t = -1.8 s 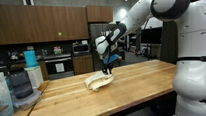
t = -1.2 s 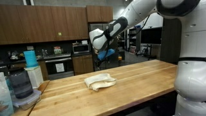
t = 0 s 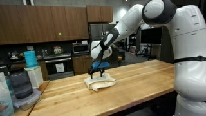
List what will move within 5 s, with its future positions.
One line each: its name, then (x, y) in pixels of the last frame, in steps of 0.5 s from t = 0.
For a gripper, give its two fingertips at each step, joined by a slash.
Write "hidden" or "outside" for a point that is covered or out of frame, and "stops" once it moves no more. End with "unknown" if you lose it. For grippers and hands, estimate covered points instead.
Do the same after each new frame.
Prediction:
cream cloth towel: (100, 82) (103, 81) (105, 80) (110, 79) (114, 77) (114, 77) (112, 78) (112, 78) (112, 78) (112, 78) (110, 79)
gripper: (101, 76)/(92, 78) (102, 79)/(94, 80) (107, 78)/(99, 80) (113, 78)/(105, 79) (118, 75)/(110, 76) (115, 75)/(108, 77) (109, 77)/(101, 78) (105, 77)/(97, 77) (108, 68)/(101, 71) (113, 70)/(106, 73) (114, 77)/(106, 79)

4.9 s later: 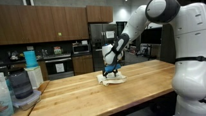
cream cloth towel: (111, 78) (106, 81) (106, 83) (108, 83) (109, 82) (109, 82) (109, 82) (109, 82) (109, 82) (109, 81) (108, 80)
gripper: (115, 75)/(107, 78) (110, 80)/(101, 81) (109, 82)/(101, 83) (113, 81)/(105, 84) (113, 79)/(106, 84) (112, 78)/(106, 83) (111, 70)/(104, 75) (115, 71)/(107, 75) (118, 76)/(110, 79) (119, 81)/(111, 83) (118, 80)/(110, 82)

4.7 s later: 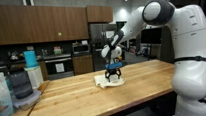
cream cloth towel: (109, 81) (108, 80) (107, 79) (106, 79) (105, 79) (105, 79) (104, 80) (103, 82) stops
gripper: (119, 80)/(110, 82) (118, 79)/(109, 81) (116, 76)/(108, 80) (114, 76)/(107, 79) (112, 73)/(104, 76) (111, 74)/(103, 76) (109, 78)/(101, 78) (109, 80)/(100, 81) (110, 81)/(101, 82) (106, 79)/(97, 79) (103, 78)/(95, 80)

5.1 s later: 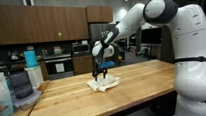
gripper: (104, 78)/(96, 80) (108, 80)/(103, 84) (111, 80)/(108, 85) (110, 80)/(106, 86) (109, 82)/(103, 86) (109, 80)/(102, 84) (108, 80)/(103, 85) (108, 80)/(104, 85) (106, 76)/(101, 81) (100, 67)/(94, 72) (96, 64)/(88, 68)

